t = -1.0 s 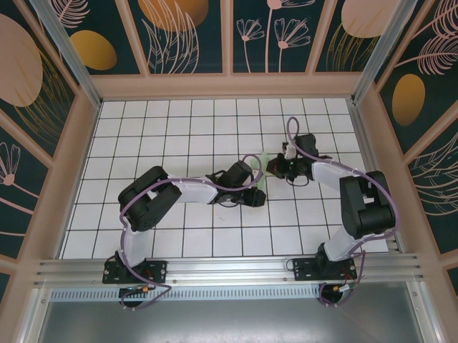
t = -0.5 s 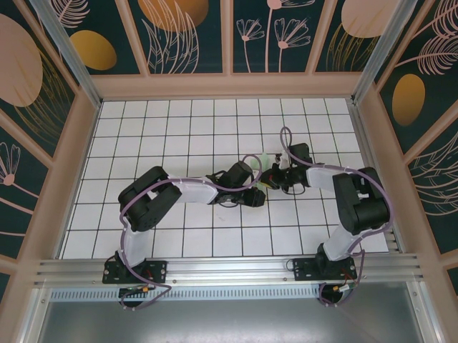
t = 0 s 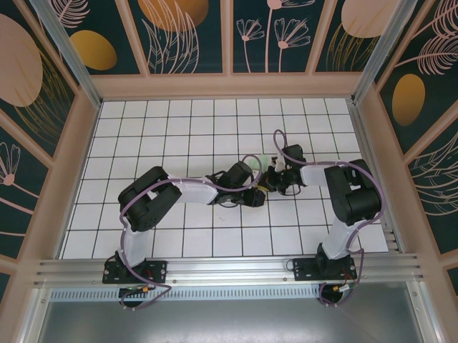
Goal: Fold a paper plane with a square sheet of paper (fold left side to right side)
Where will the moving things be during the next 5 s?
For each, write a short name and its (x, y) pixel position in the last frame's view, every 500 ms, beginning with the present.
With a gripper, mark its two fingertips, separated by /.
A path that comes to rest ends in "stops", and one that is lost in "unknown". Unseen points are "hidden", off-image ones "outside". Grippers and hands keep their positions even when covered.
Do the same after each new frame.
robot's left gripper: (258, 200)/(263, 201) (258, 200)/(263, 201) (256, 200)/(261, 201) (237, 175)/(249, 177) (203, 171)/(221, 171) (193, 174)/(215, 172) (190, 174)/(213, 173) stops
robot's right gripper: (257, 185)/(258, 185) (259, 175)/(260, 175) (260, 174)/(260, 174) (262, 165)/(265, 166) (252, 164)/(258, 164) (252, 171)/(262, 171) (262, 172)/(266, 171) (264, 168)/(265, 168) (264, 175)/(264, 175) (261, 177)/(265, 177) (260, 180)/(260, 180)

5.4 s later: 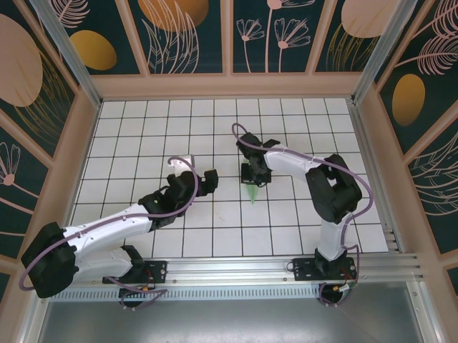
robot's left gripper: (186, 173)/(211, 171) (185, 173)/(211, 171) (186, 174)/(211, 172) (186, 174)/(211, 172) (186, 174)/(211, 172) (185, 173)/(211, 171) (184, 173)/(210, 170) (184, 173)/(210, 170) (184, 173)/(209, 170) (147, 160)/(172, 150) (107, 164)/(133, 151)
robot's right gripper: (252, 182)/(252, 182) (250, 183)/(251, 183) (250, 183)/(253, 183) (248, 182)/(256, 181) (250, 182)/(255, 181) (252, 181)/(252, 180) (252, 182)/(253, 182) (249, 183)/(254, 181) (247, 176)/(258, 174) (291, 143)/(305, 146) (319, 151)/(343, 161)

